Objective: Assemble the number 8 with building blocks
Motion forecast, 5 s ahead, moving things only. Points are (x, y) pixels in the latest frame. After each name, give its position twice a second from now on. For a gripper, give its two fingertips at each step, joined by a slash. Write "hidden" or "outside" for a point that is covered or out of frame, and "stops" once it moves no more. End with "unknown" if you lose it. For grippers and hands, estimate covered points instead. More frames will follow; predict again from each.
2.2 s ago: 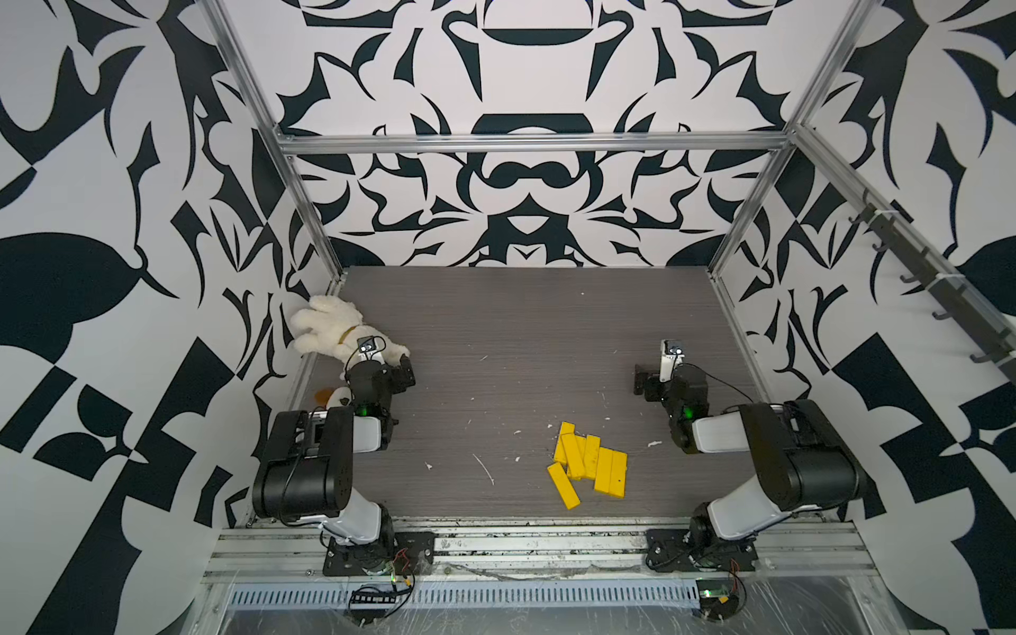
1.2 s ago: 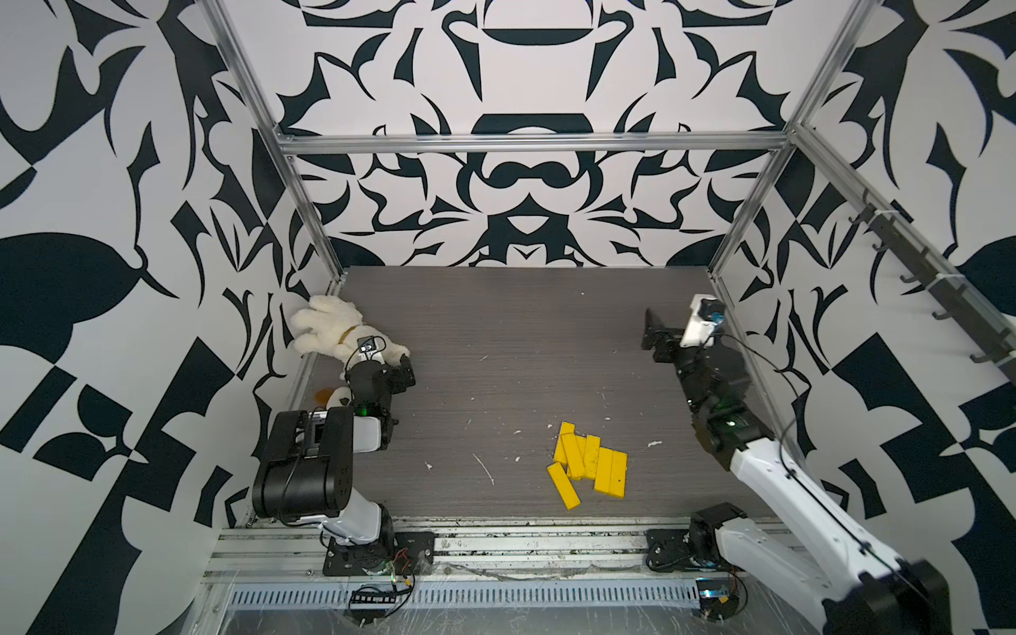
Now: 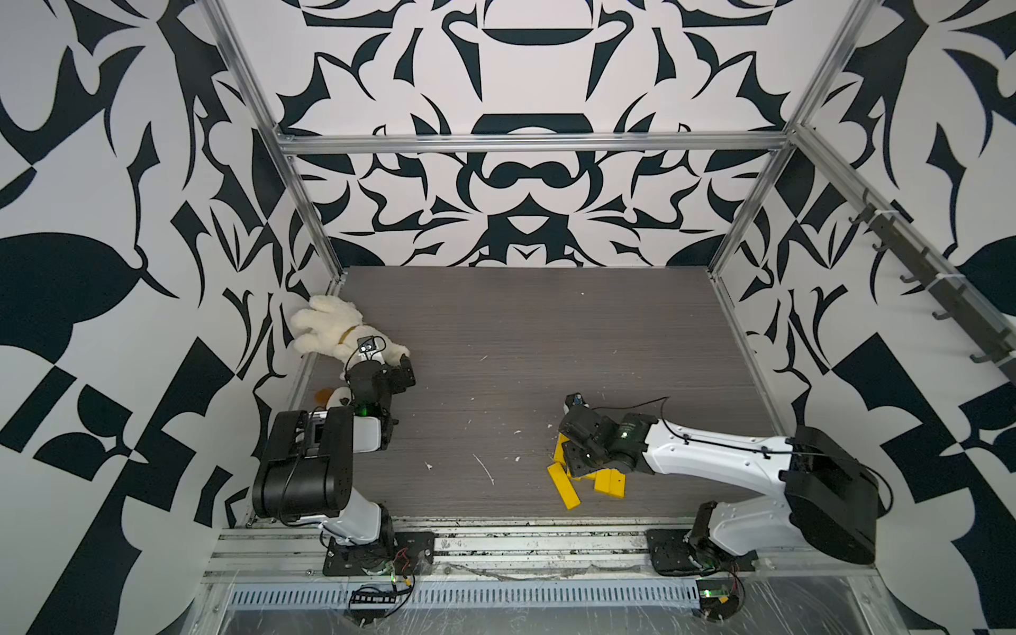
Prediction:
yellow block: (573, 456) hidden (533, 419) (527, 421) (519, 422) stops
yellow block: (564, 486) (564, 486) (564, 486) (564, 486) (564, 486) (564, 486) (564, 486) (564, 486) (565, 486) (553, 448) hidden
right gripper: (567, 467)/(587, 464) (557, 448)/(574, 444) (533, 429)/(552, 427) (518, 426)/(537, 425) (507, 427)/(532, 424) (521, 421)/(559, 418) (570, 436)/(606, 430) (572, 495)/(602, 480) (561, 498)/(581, 485) (555, 465)/(567, 452) (568, 418)/(571, 404)

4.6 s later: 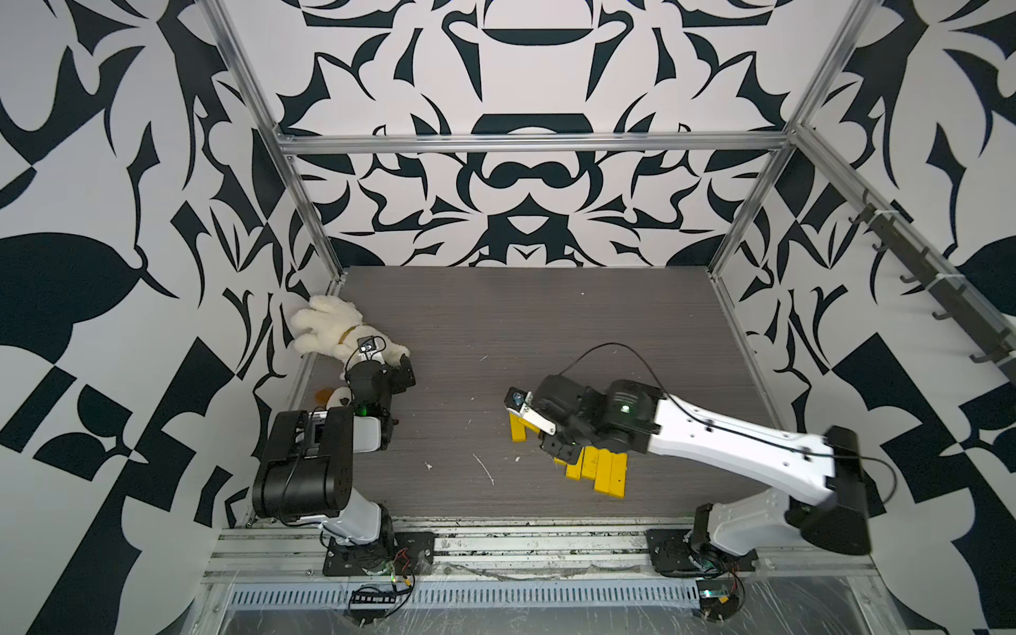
yellow block: (549, 435) hidden hidden (545, 397) stops
right gripper: (554, 454)/(564, 440) (573, 405)/(573, 391) (564, 404)/(563, 389) (556, 405)/(555, 389) (552, 404)/(550, 389) (549, 399)/(547, 385) (546, 402)/(545, 388) (548, 407)/(547, 388) (549, 408)/(548, 379) (543, 451)/(560, 431) (553, 475)/(575, 456)

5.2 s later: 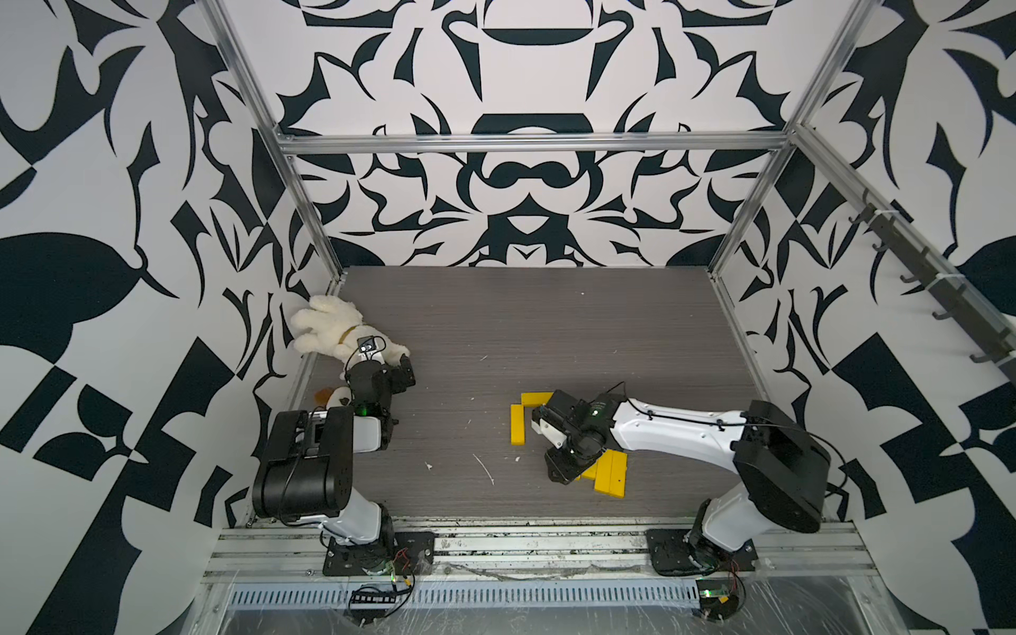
yellow block: hidden (564, 443) (564, 443) (564, 443) (564, 443) (565, 443) (565, 443) (561, 453) hidden (537, 454) (547, 453)
yellow block: (591, 456) (606, 454) (613, 446) (613, 445) (613, 444) (613, 444) (613, 444) hidden (613, 444) stops
yellow block: (603, 470) (622, 467) (637, 460) stops
yellow block: (618, 475) (638, 471) (651, 468) stops
right gripper: (559, 479)/(581, 460) (573, 486)/(595, 467) (579, 466)/(605, 450) (562, 453)/(591, 443) (551, 449)/(579, 440) (554, 450)/(576, 443) (559, 452)/(576, 442) (569, 469)/(577, 455) (561, 474)/(563, 459) (552, 469)/(552, 452) (558, 464)/(558, 447)

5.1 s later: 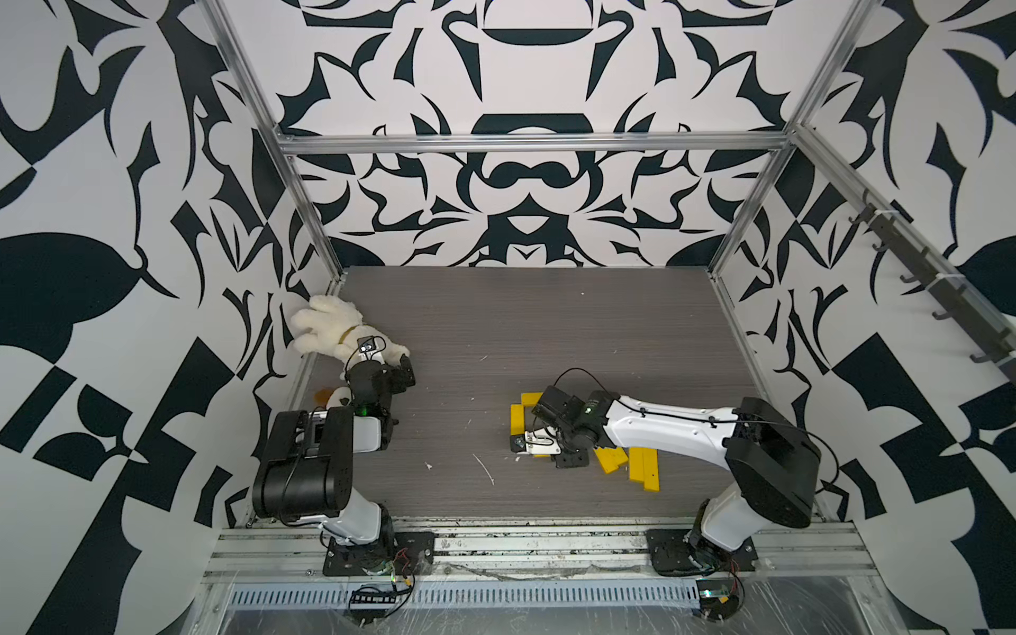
left gripper: (405, 359)/(413, 381) (405, 359)/(413, 381) (405, 359)/(413, 381) (405, 359)/(413, 381) (405, 359)/(413, 381) (405, 359)/(413, 381) (405, 359)/(413, 381) (405, 359)/(413, 381) (405, 355)/(412, 378) (416, 344)/(421, 369) (470, 368)/(468, 395)
right gripper: (564, 464)/(564, 446) (554, 452)/(554, 435) (552, 449)/(552, 431) (550, 447)/(550, 429) (551, 449)/(551, 432) (551, 449)/(551, 432) (550, 449)/(550, 431) (549, 447)/(549, 429) (550, 444)/(550, 421) (558, 438)/(561, 410) (594, 446)/(606, 421)

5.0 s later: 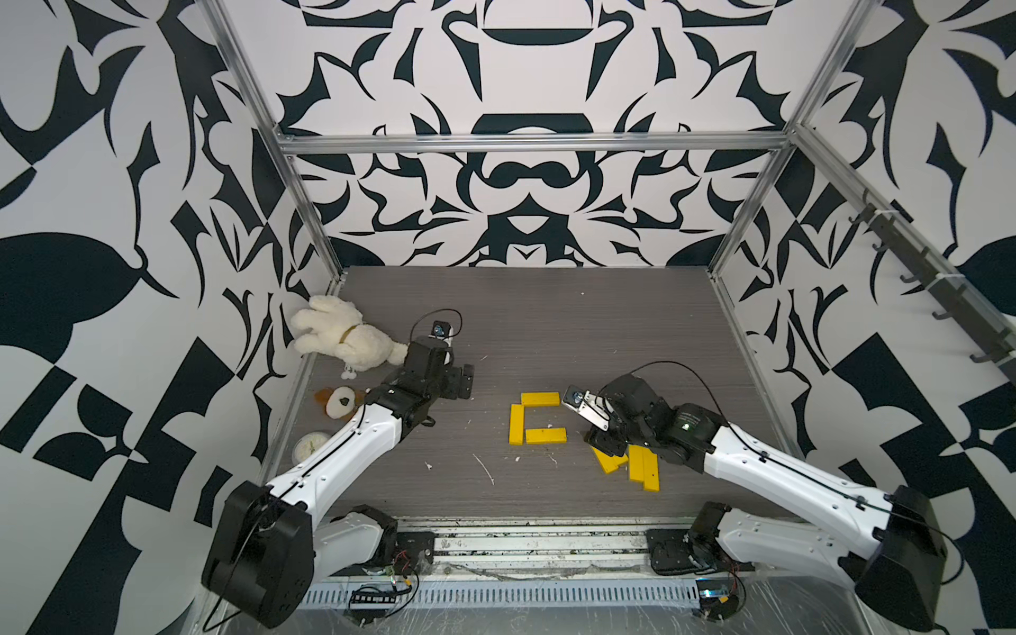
left gripper: (470, 368)/(468, 395) (492, 405)/(486, 426) (507, 416)/(504, 438) (510, 427)/(507, 448) (516, 427)/(515, 448) (518, 427)/(517, 448) (509, 413)/(508, 434) (488, 382)/(488, 404) (473, 370)/(474, 392) stops
right gripper: (594, 446)/(606, 421) (576, 432)/(590, 408) (573, 430)/(587, 406) (573, 430)/(587, 406) (573, 430)/(587, 406) (573, 430)/(587, 406) (575, 436)/(591, 413) (580, 447)/(600, 427) (591, 466)/(616, 449) stops

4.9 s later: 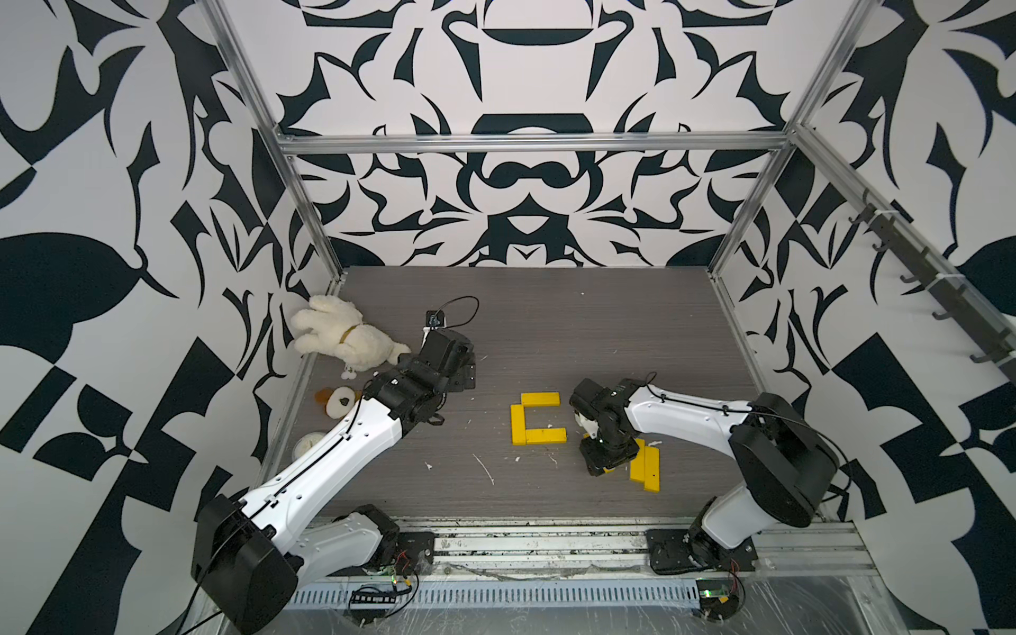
yellow block: (602, 452) (602, 452) (602, 449) hidden hidden hidden hidden hidden hidden (527, 476) (525, 475)
left gripper: (473, 365)/(475, 389) (476, 365)/(476, 389) (473, 353)/(473, 378) (463, 337)/(466, 365) (442, 326)/(449, 353) (428, 323)/(436, 351) (407, 325)/(419, 349) stops
right gripper: (594, 468)/(613, 456) (595, 465)/(613, 454) (588, 466)/(606, 458) (560, 488)/(579, 484) (525, 513)/(544, 512) (522, 514)/(541, 512) (521, 502)/(540, 502) (519, 499)/(538, 499) (519, 491)/(538, 491) stops

